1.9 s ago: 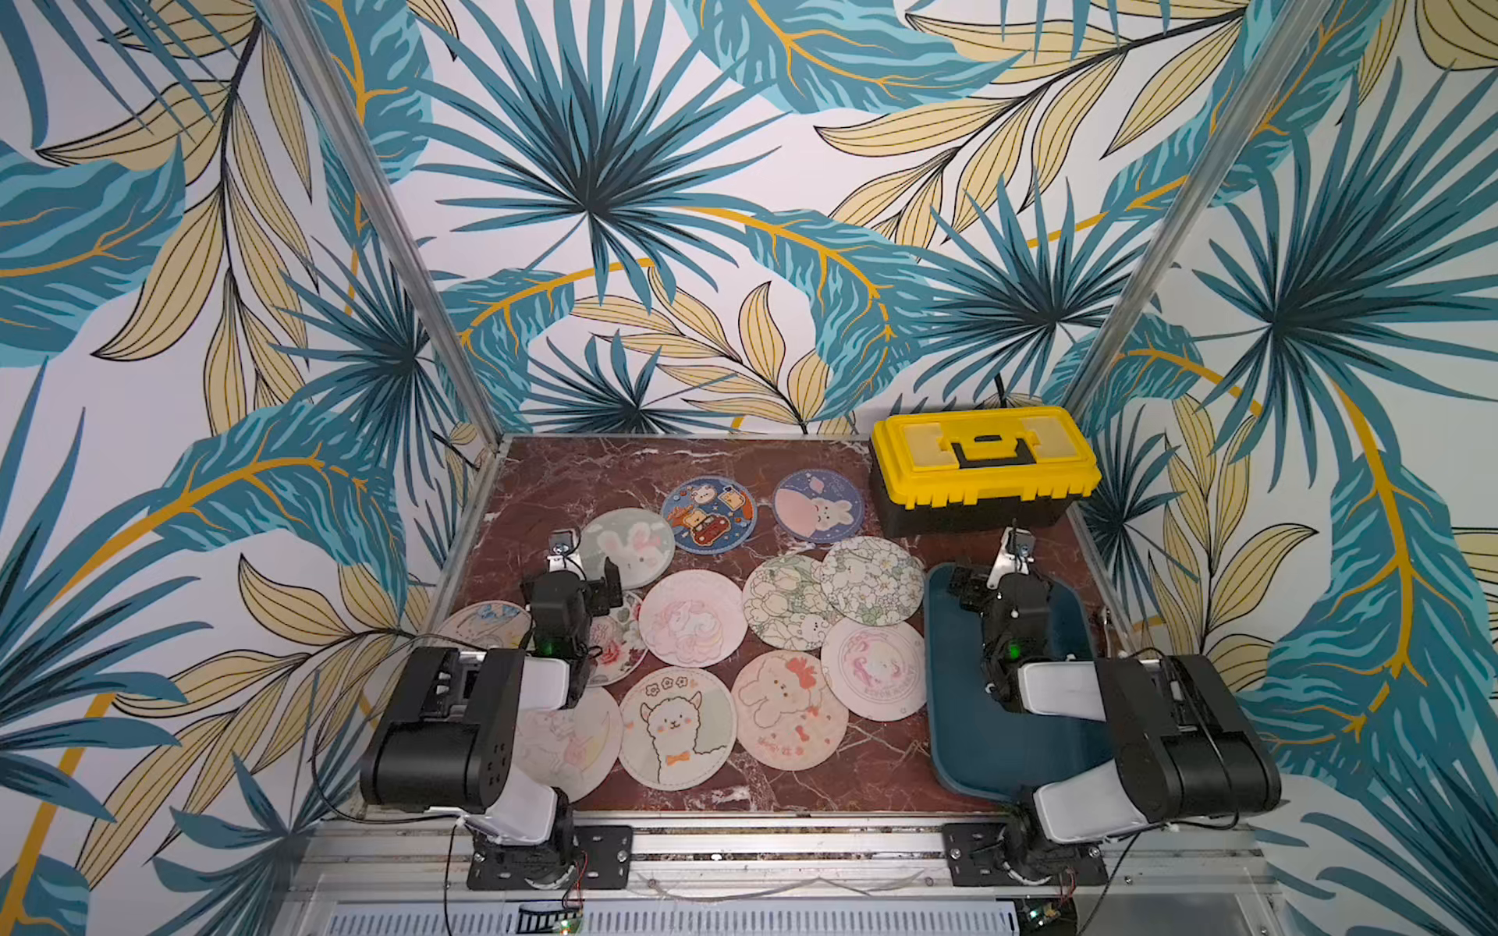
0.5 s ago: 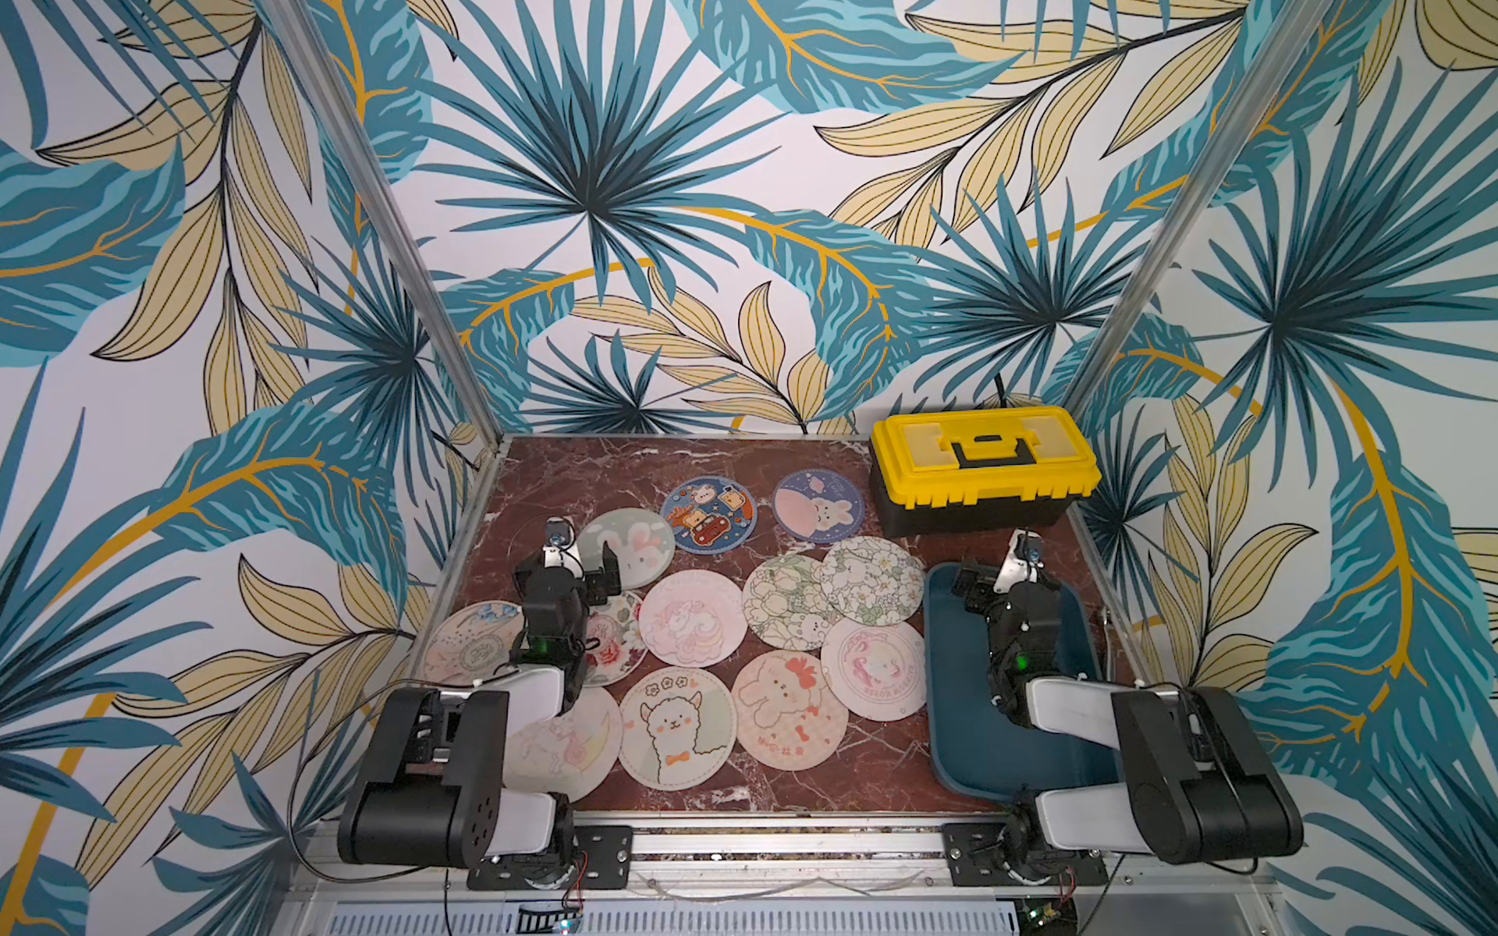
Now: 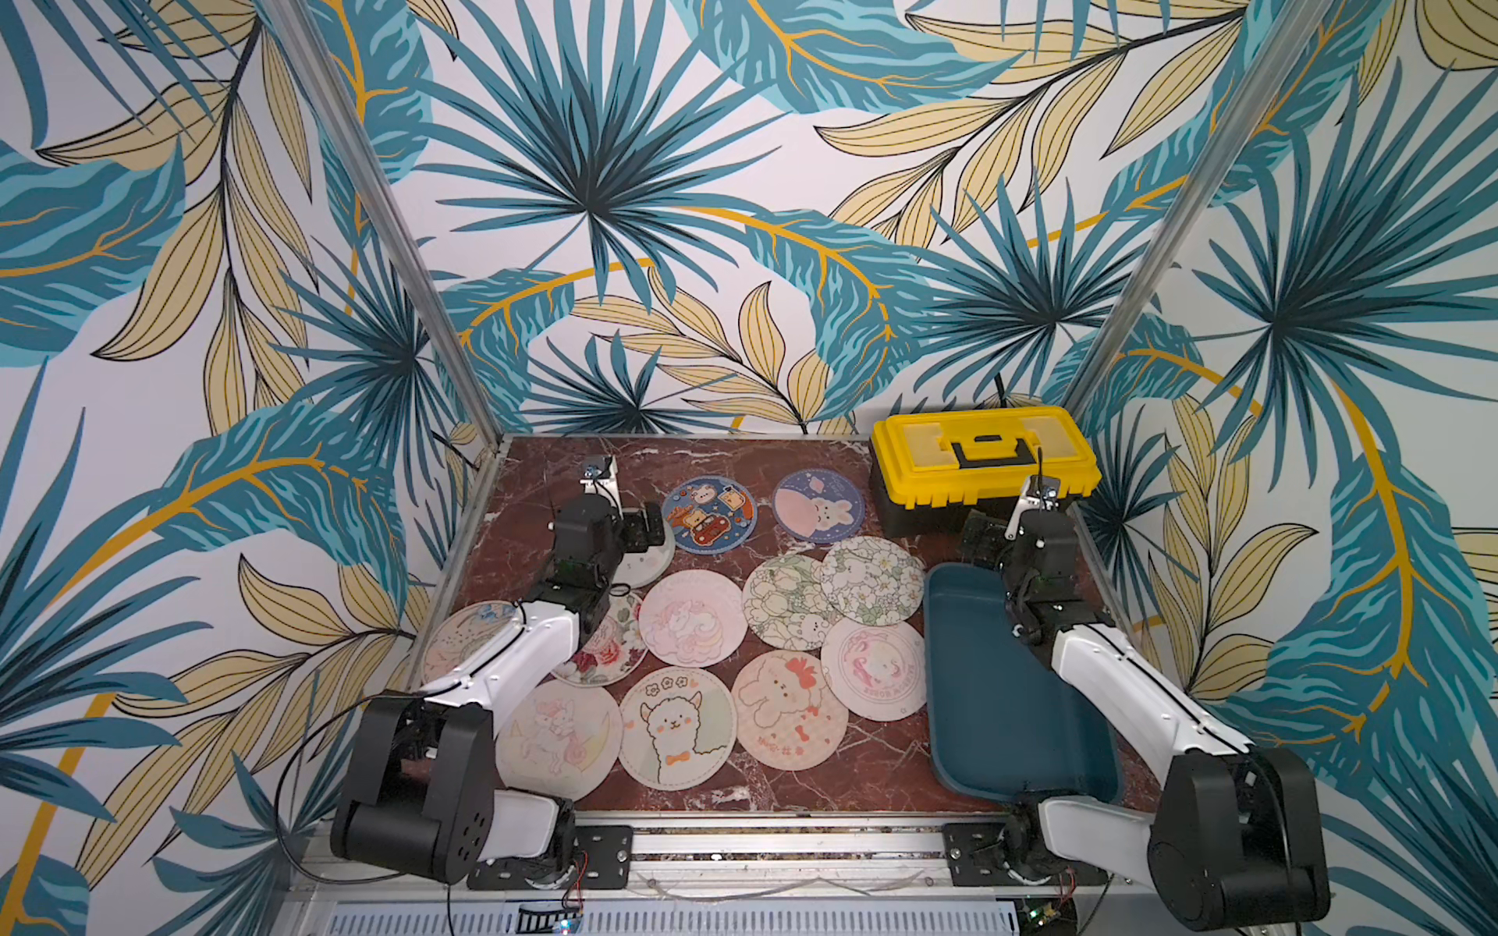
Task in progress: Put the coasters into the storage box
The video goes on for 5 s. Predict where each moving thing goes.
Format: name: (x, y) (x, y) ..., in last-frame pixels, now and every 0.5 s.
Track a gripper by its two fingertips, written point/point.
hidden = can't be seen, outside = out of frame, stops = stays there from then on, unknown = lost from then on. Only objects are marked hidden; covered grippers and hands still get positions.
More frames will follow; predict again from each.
green and white floral coaster: (873, 580) (873, 580) (873, 580) (873, 580) (873, 580) (873, 580) (873, 580) (876, 573) (892, 555) (927, 541) (992, 587)
robot's left gripper: (597, 499)/(657, 497) (696, 529)/(749, 534) (748, 551)/(798, 557) (734, 576)/(785, 583) (730, 579)/(780, 586) (729, 579)/(780, 586) (728, 578)/(779, 585) (727, 577)/(778, 584) (735, 531)/(789, 537) (744, 528)/(797, 538) (739, 519)/(794, 532)
robot's right gripper: (972, 514)/(1034, 530) (925, 546)/(985, 554) (864, 561)/(920, 557) (830, 577)/(879, 568) (818, 588)/(864, 581) (824, 589)/(857, 586) (838, 586)/(843, 586) (845, 566)/(847, 566) (861, 539)/(863, 538) (916, 537)/(918, 537) (1000, 573)/(1002, 574)

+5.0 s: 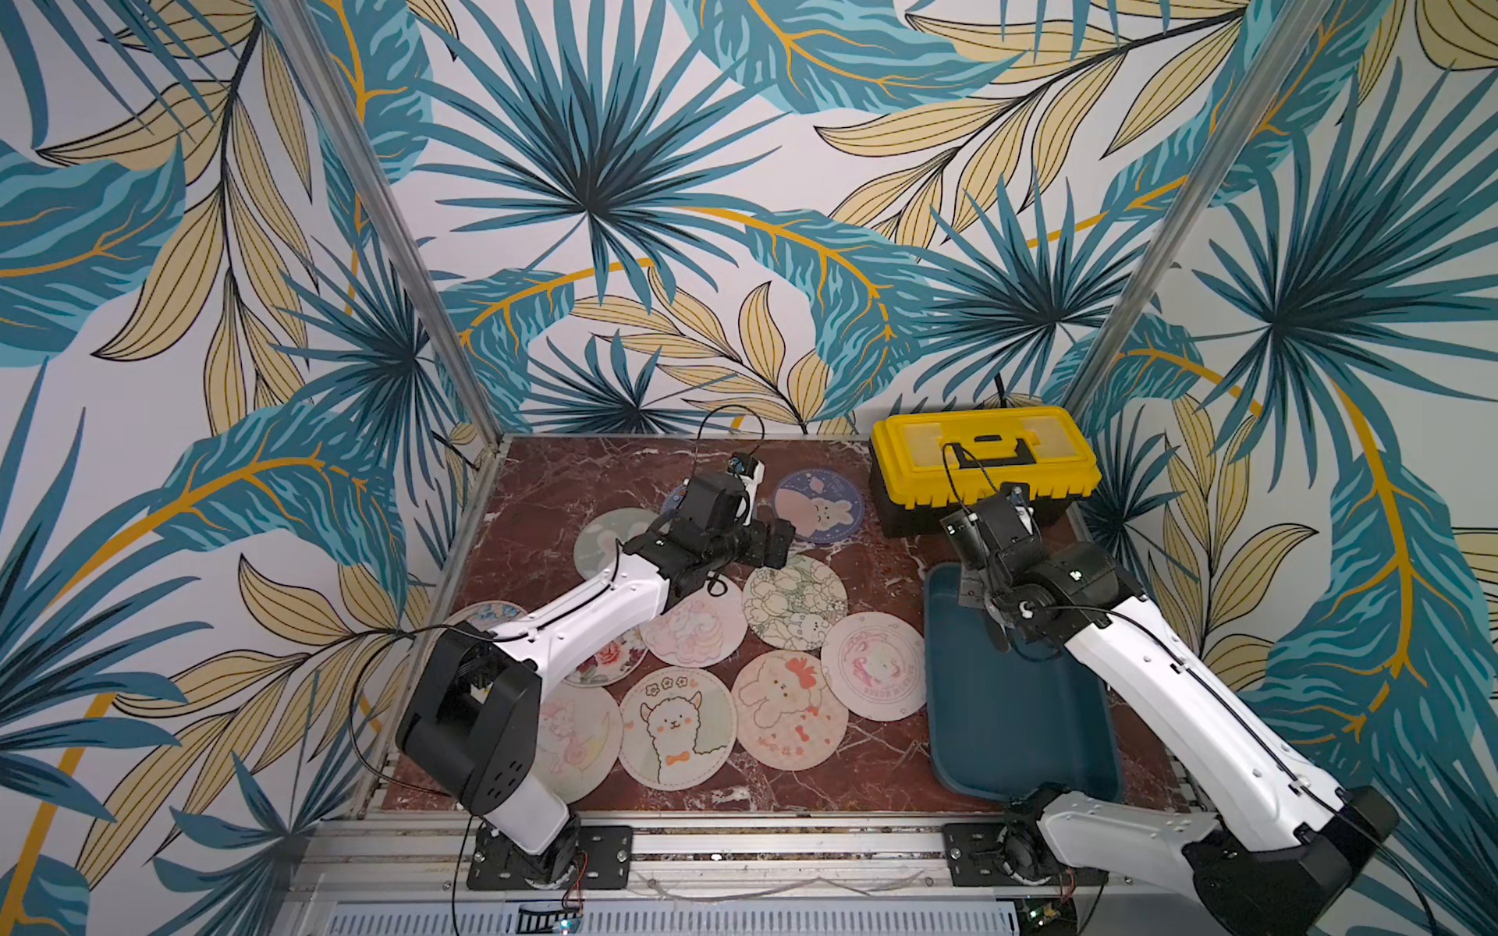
green and white floral coaster: (992, 587) (1006, 630) (983, 646) (970, 641) stops
robot's left gripper: (739, 519)/(794, 532) (728, 511)/(784, 526) (716, 512)/(773, 527) (713, 510)/(771, 524) (713, 510)/(771, 524) (715, 515)/(772, 526) (732, 573)/(784, 586) (750, 625)/(797, 641) (746, 652)/(792, 668) (738, 640)/(787, 657) (736, 634)/(786, 651)
robot's right gripper: (1000, 574)/(1002, 574) (1031, 616)/(1034, 616) (949, 621)/(951, 621) (923, 615)/(953, 619) (934, 603)/(975, 609) (928, 582)/(972, 588) (881, 593)/(924, 593) (831, 630)/(872, 626) (820, 655)/(864, 654) stops

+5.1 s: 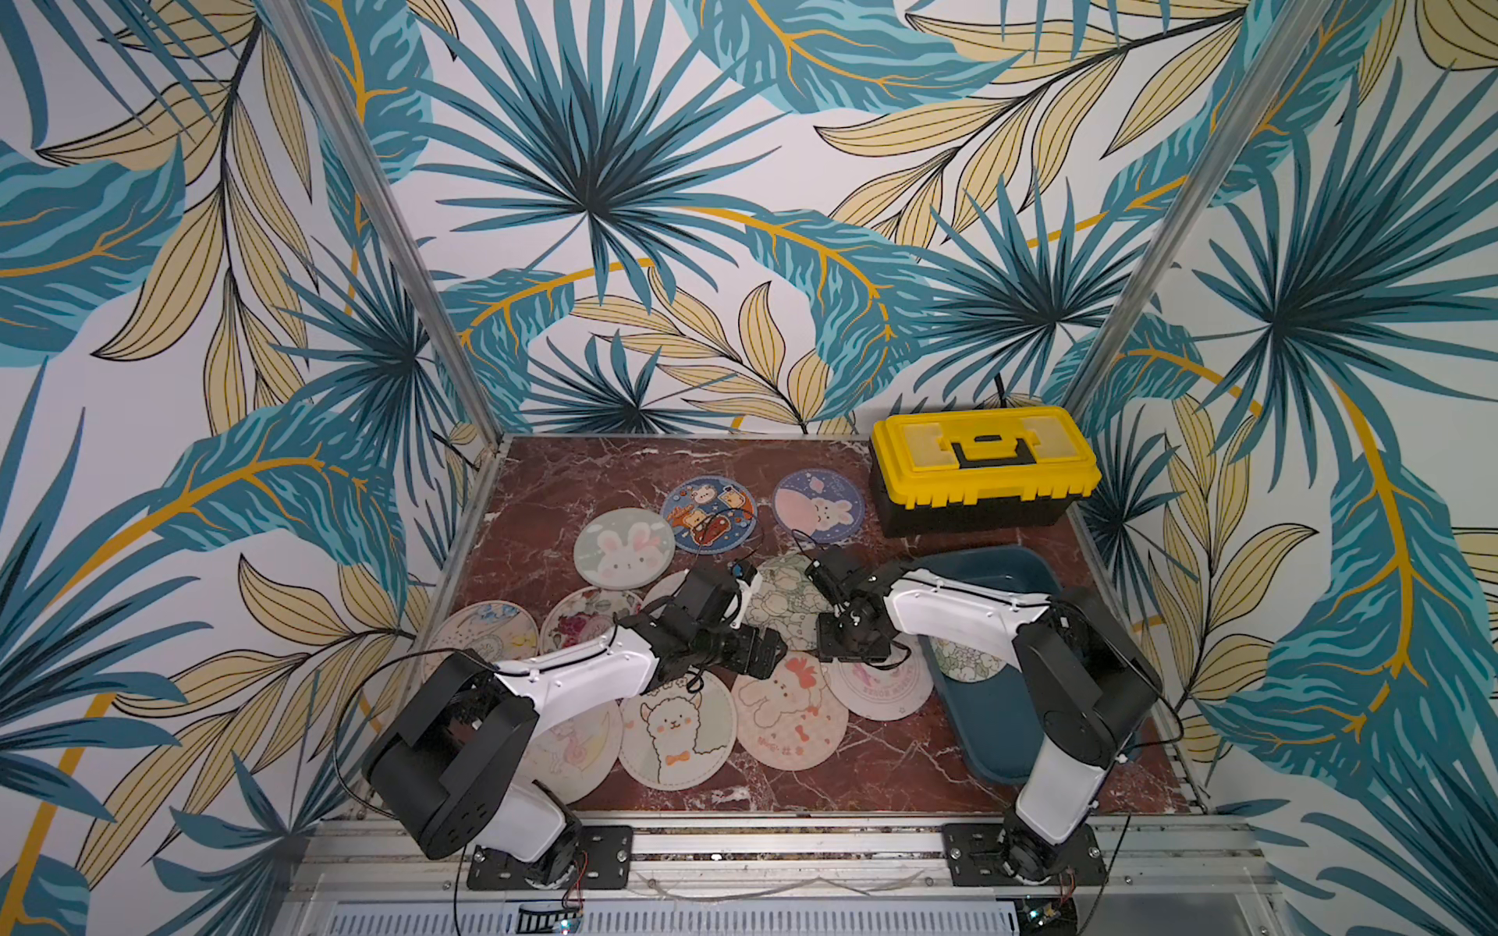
pink coaster: (875, 667) (875, 667) (878, 667) (882, 667) (872, 632) (929, 594) (1002, 627) (1006, 642) (995, 646) (984, 649) (964, 639)
robot's left gripper: (736, 633)/(785, 651) (735, 628)/(785, 646) (735, 628)/(785, 646) (736, 625)/(785, 644) (748, 602)/(797, 620) (774, 545)/(821, 560) (785, 541)/(830, 556) stops
robot's right gripper: (824, 654)/(856, 655) (818, 655)/(855, 656) (829, 655)/(854, 656) (847, 652)/(849, 652) (861, 596)/(862, 596) (929, 557)/(930, 557) (1011, 586)/(1013, 586) (1022, 621)/(1024, 621) (950, 617)/(969, 620) (923, 609)/(959, 616) (888, 572)/(923, 582)

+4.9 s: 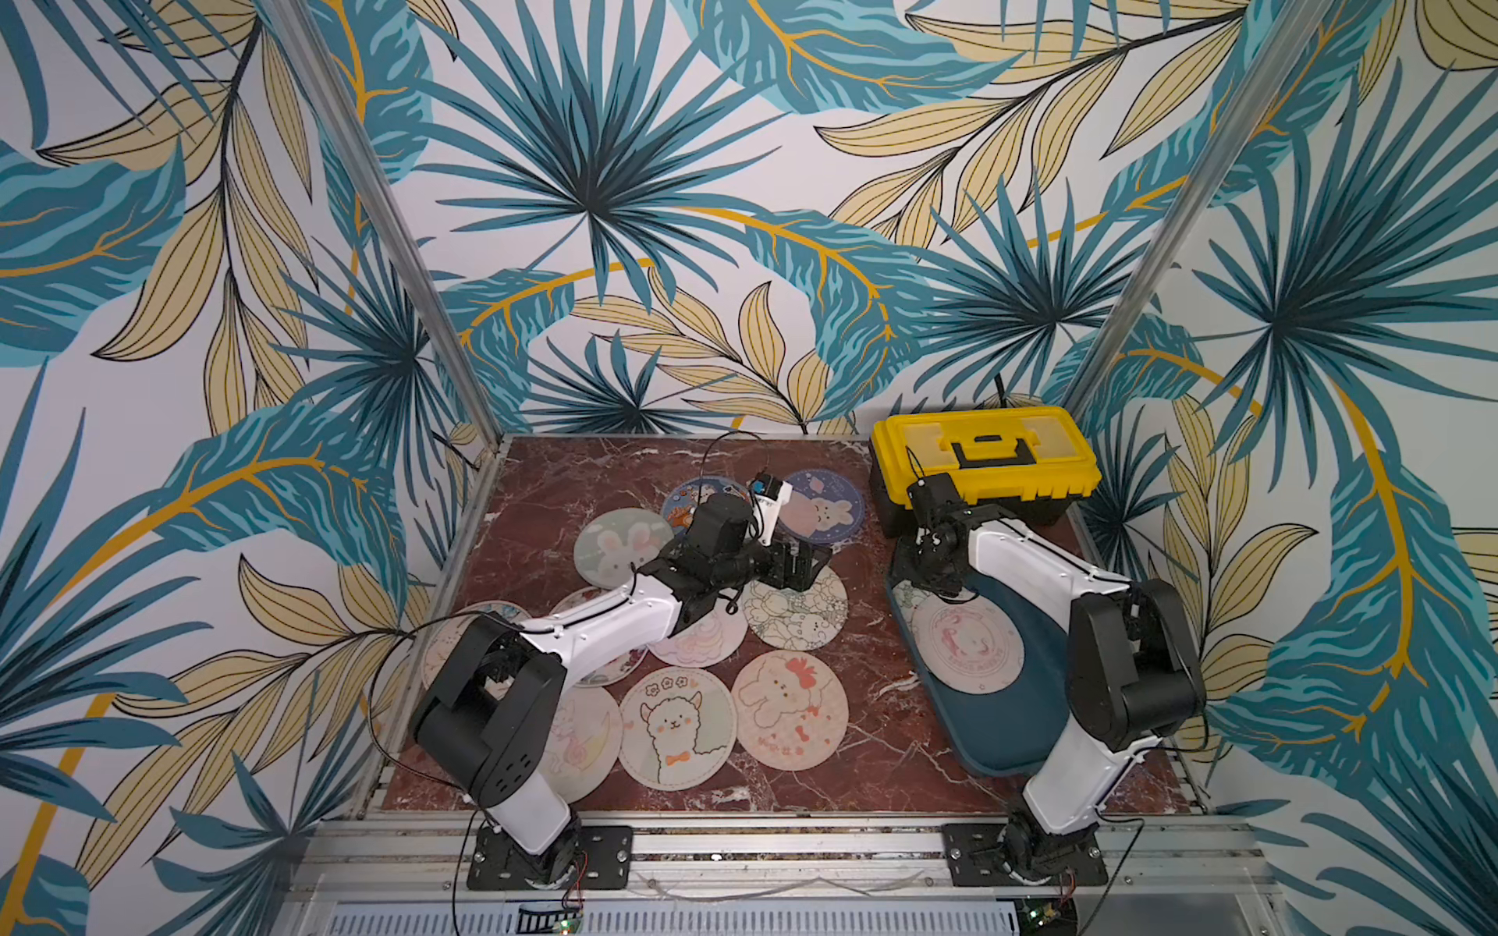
pale green leafy coaster: (793, 601) (793, 601) (793, 601) (793, 601) (793, 601) (793, 600) (792, 597) (791, 597) (810, 576) (868, 548) (925, 553)
robot's left gripper: (783, 537)/(830, 553) (780, 534)/(827, 551) (760, 552)/(811, 563) (743, 596)/(794, 604) (741, 604)/(791, 611) (740, 603)/(791, 611) (740, 603)/(791, 611) (740, 603)/(790, 610) (741, 591)/(792, 600) (762, 561)/(811, 575) (771, 559)/(817, 576)
robot's right gripper: (892, 575)/(928, 585) (878, 556)/(913, 566) (863, 547)/(900, 554) (815, 585)/(852, 589) (813, 595)/(849, 602) (814, 602)/(850, 611) (803, 598)/(831, 606) (812, 601)/(814, 601) (823, 573)/(824, 573) (875, 545)/(878, 545) (944, 558)/(947, 559)

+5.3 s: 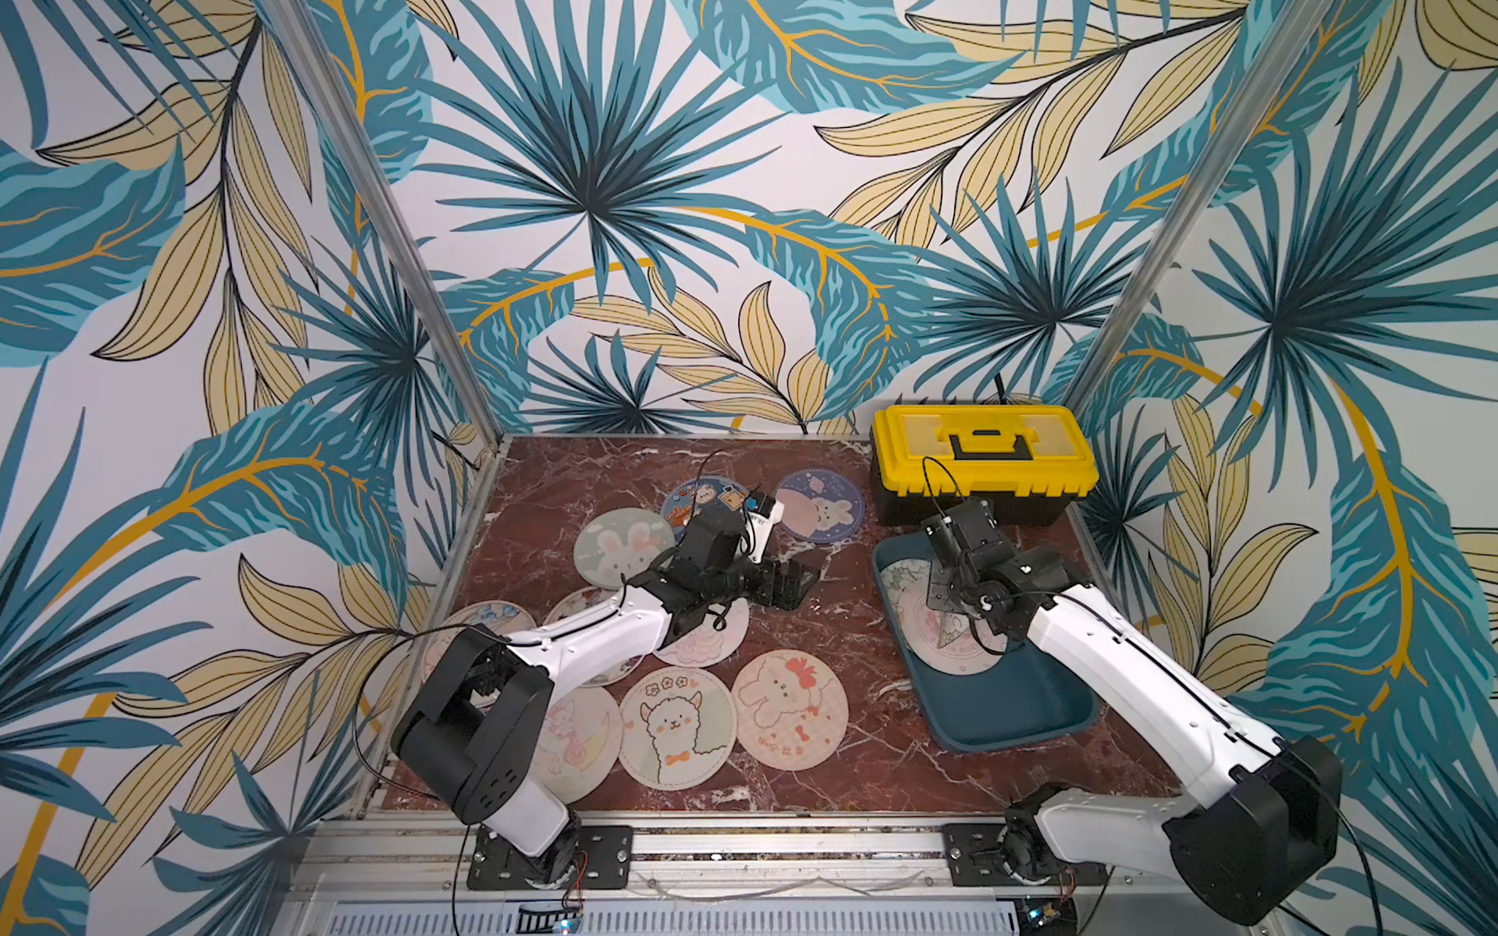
pale green leafy coaster: (950, 585) (944, 578) (962, 606) (957, 623) (958, 628) (969, 636) stops
robot's left gripper: (771, 556)/(818, 573) (771, 556)/(818, 573) (771, 555)/(818, 572) (771, 556)/(818, 573) (770, 555)/(817, 572) (767, 592)/(814, 612) (749, 643)/(796, 669) (741, 664)/(789, 688) (736, 680)/(784, 703) (744, 672)/(791, 696) (745, 671)/(792, 695)
robot's right gripper: (958, 585)/(960, 586) (945, 580)/(947, 580) (970, 614)/(973, 614) (951, 625)/(987, 633) (961, 619)/(1017, 630) (933, 612)/(988, 622) (858, 603)/(908, 603) (812, 637)/(852, 633) (816, 668)/(850, 668) (815, 685)/(841, 687) (811, 683)/(819, 684)

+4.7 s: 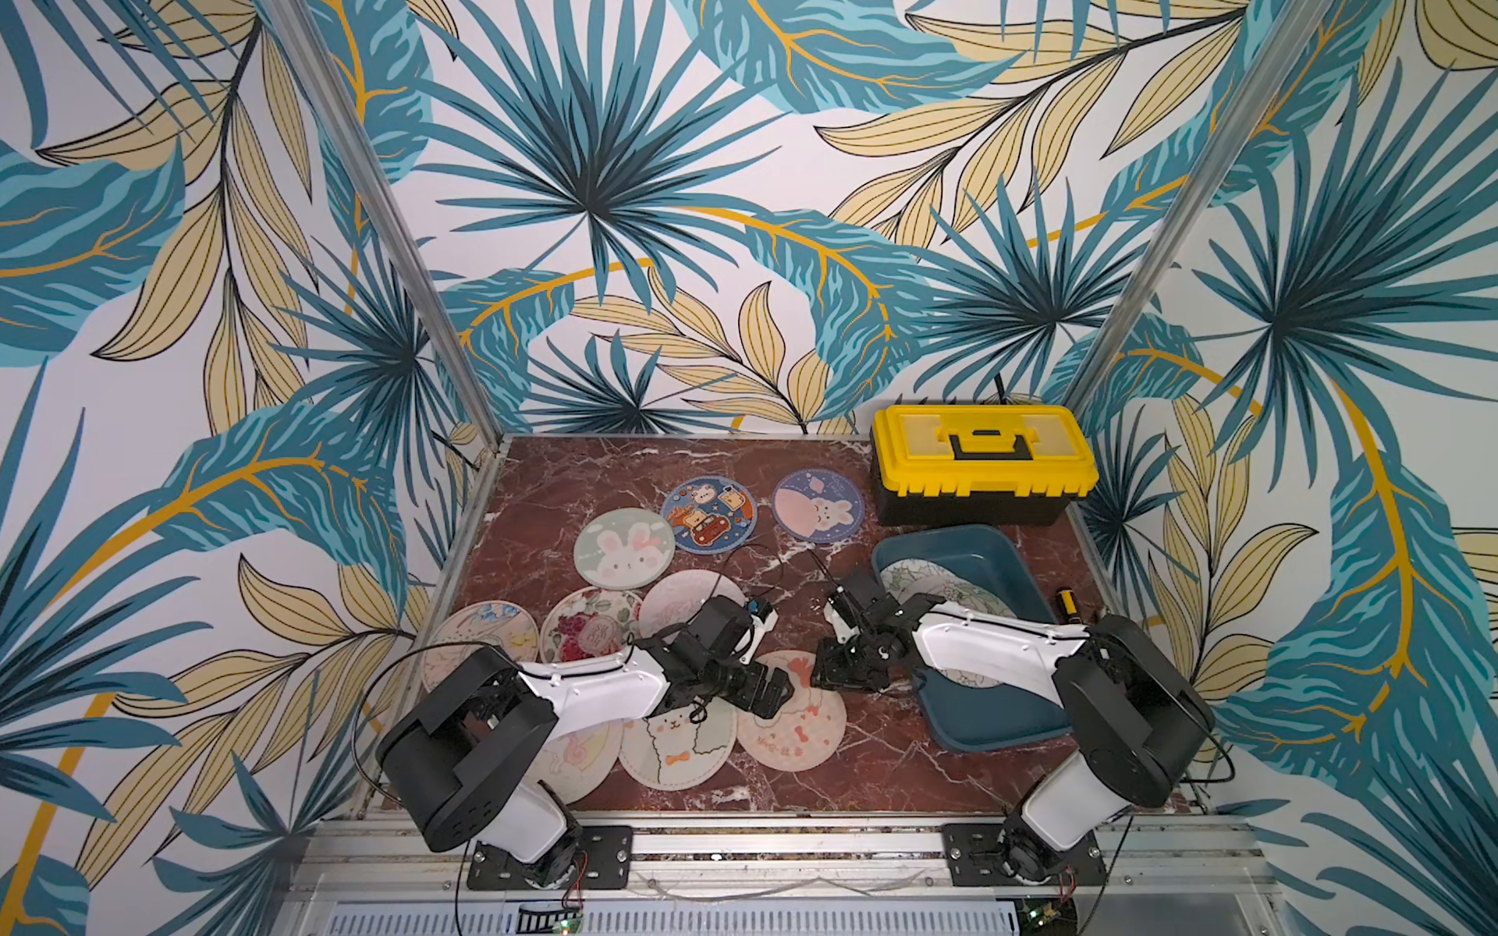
peach cartoon coaster: (789, 709) (789, 709) (810, 669) (858, 611) (920, 586) (936, 573) (937, 585) (942, 604) (946, 607) stops
robot's left gripper: (744, 672)/(791, 695) (747, 669)/(794, 694) (737, 652)/(787, 675) (742, 595)/(795, 612) (734, 561)/(787, 575) (724, 553)/(776, 564) (723, 550)/(775, 560) (722, 545)/(774, 554) stops
robot's right gripper: (812, 684)/(833, 687) (815, 685)/(816, 685) (828, 638)/(830, 638) (861, 574)/(862, 574) (939, 534)/(941, 534) (952, 536)/(954, 536) (955, 555)/(956, 555) (973, 591)/(978, 592) (955, 590)/(991, 602) (943, 576)/(986, 590) (901, 553)/(944, 562)

